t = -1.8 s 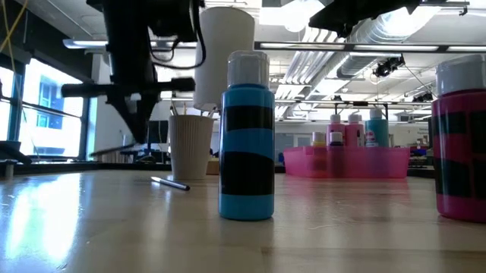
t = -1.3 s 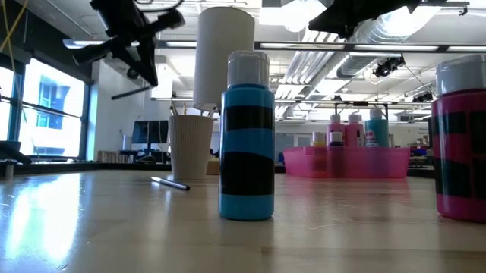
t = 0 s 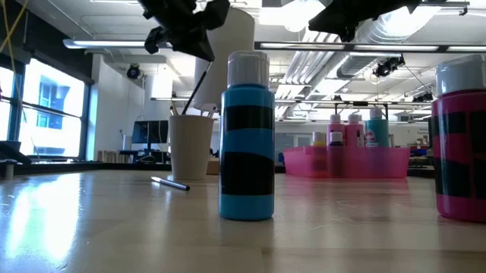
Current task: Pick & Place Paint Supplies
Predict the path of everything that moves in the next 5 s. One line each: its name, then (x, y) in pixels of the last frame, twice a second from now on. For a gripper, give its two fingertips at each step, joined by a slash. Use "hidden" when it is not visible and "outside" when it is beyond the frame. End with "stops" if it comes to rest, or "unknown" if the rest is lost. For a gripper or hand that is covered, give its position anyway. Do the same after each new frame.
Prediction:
dark thin paintbrush: (197, 88) (201, 110) (203, 124) (201, 135) (200, 140) stops
robot's left gripper: (212, 59)/(212, 59) (214, 82)/(214, 82) (215, 96)/(215, 96) (216, 99)/(217, 99) (215, 65)/(226, 61) (214, 26)/(224, 18) outside (165, 22)/(168, 19) (156, 105)/(162, 101) (173, 120)/(178, 117) (169, 58)/(172, 54)
robot's right gripper: (309, 22)/(309, 27) (309, 22)/(309, 27) (309, 22)/(309, 27) (309, 22)/(309, 27) (309, 23)/(309, 27) (311, 25)/(310, 30) (302, 5)/(301, 12) (287, 11)/(286, 18) (287, 14)/(287, 20) (290, 23)/(290, 29) (298, 16)/(297, 24)

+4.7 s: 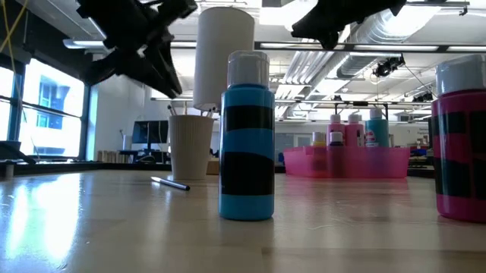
robot's left gripper: (175, 95)/(180, 92) (164, 37)/(166, 33) (161, 17)/(162, 13) (161, 16)/(162, 12) (161, 16)/(162, 13) (160, 17)/(162, 13) (160, 17)/(162, 13) (159, 19)/(160, 15) (158, 17)/(159, 14) (160, 13)/(161, 10) (161, 14)/(162, 10)
robot's right gripper: (293, 26)/(292, 32) (297, 9)/(297, 17) outside (329, 81)/(331, 84) (338, 142)/(338, 142) (323, 161)/(323, 161) (317, 156)/(317, 156) (312, 153)/(312, 153) (308, 91)/(308, 91) outside outside

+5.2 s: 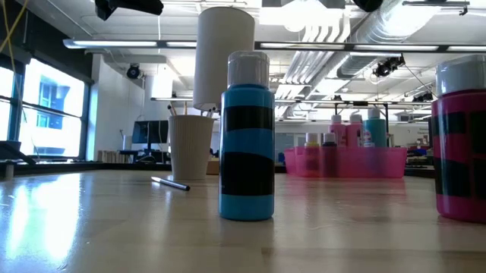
robot's right gripper: outside outside outside outside outside outside outside/(399, 41) (465, 35)/(414, 68) (479, 62)/(425, 91) (477, 65)/(426, 92) (461, 78)/(433, 93)

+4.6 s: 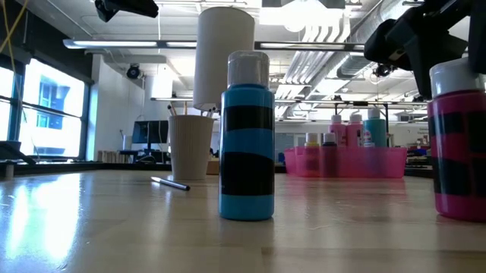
magenta paint bottle with black stripes: (461, 141) (458, 141) (460, 140) (459, 140) (428, 109) (369, 62) (328, 61) (315, 79) (309, 92) (304, 105) (303, 124)
robot's left gripper: (156, 15)/(157, 11) (156, 15)/(157, 12) (156, 15)/(157, 12) (156, 15)/(157, 12) (155, 17)/(155, 13) (154, 19)/(154, 16) (147, 27)/(148, 25) (144, 35)/(144, 33) stops
robot's right gripper: (474, 67)/(428, 91) (463, 77)/(432, 94) (466, 76)/(435, 94) (463, 76)/(434, 93) (448, 61)/(423, 80) (368, 17)/(362, 34) (333, 32)/(335, 43) (317, 50)/(322, 57) (309, 54)/(315, 58) (303, 88)/(310, 90) (301, 108)/(308, 109)

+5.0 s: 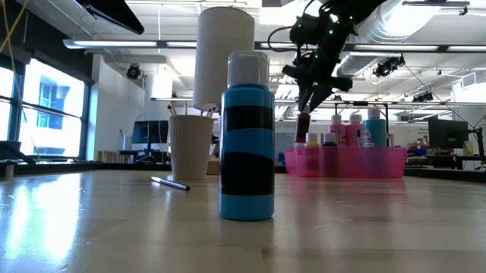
magenta paint bottle with black stripes: (303, 124) (301, 136) (301, 141) (301, 145) (301, 150) stops
robot's right gripper: (301, 108)/(308, 109) (298, 120)/(305, 121) (297, 122)/(304, 123) (298, 128)/(306, 129) (299, 135)/(307, 136) (297, 135)/(308, 137) (297, 117)/(309, 119) (291, 80)/(302, 86) (286, 28)/(294, 41) (290, 2)/(292, 9) outside

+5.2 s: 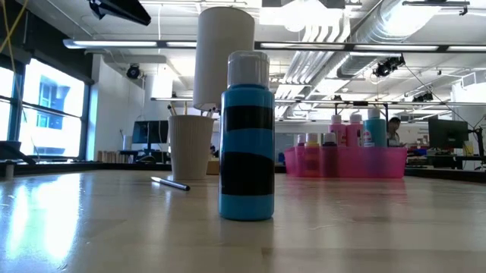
robot's left gripper: (149, 23)/(150, 21) (138, 18)/(138, 15) (108, 6)/(105, 1) outside outside outside outside outside outside outside outside

